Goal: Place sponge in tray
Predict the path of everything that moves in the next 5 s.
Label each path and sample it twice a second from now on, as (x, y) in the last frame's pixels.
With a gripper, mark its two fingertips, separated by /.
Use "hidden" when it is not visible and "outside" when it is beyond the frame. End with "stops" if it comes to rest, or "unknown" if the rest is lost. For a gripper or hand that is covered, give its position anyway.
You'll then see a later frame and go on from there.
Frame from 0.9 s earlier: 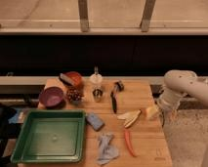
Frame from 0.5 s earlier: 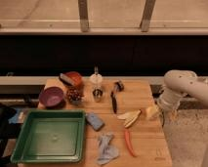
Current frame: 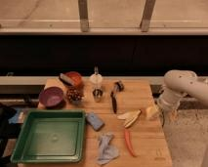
robot's right gripper: (150, 119)/(172, 120) (150, 119)/(172, 120) (150, 119)/(172, 120) (144, 120)/(164, 114) (122, 124)/(138, 110) (107, 127)/(122, 110) (107, 128)/(121, 111) (93, 128)/(106, 111) (90, 130)/(102, 113) (92, 128)/(104, 112) (90, 130)/(102, 115)

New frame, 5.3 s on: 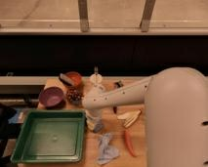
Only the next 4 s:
blue sponge: (95, 123) (98, 122) (106, 115) (104, 108) (86, 106) (71, 110) (59, 122) (46, 133) (50, 140)
robot's right gripper: (93, 128)/(100, 117) (99, 123)/(100, 122) (109, 114)/(110, 113) (111, 105)/(112, 104) (93, 105)/(94, 103) (76, 111)/(77, 110) (56, 133)/(59, 119) (47, 145)/(50, 123) (47, 145)/(51, 123)

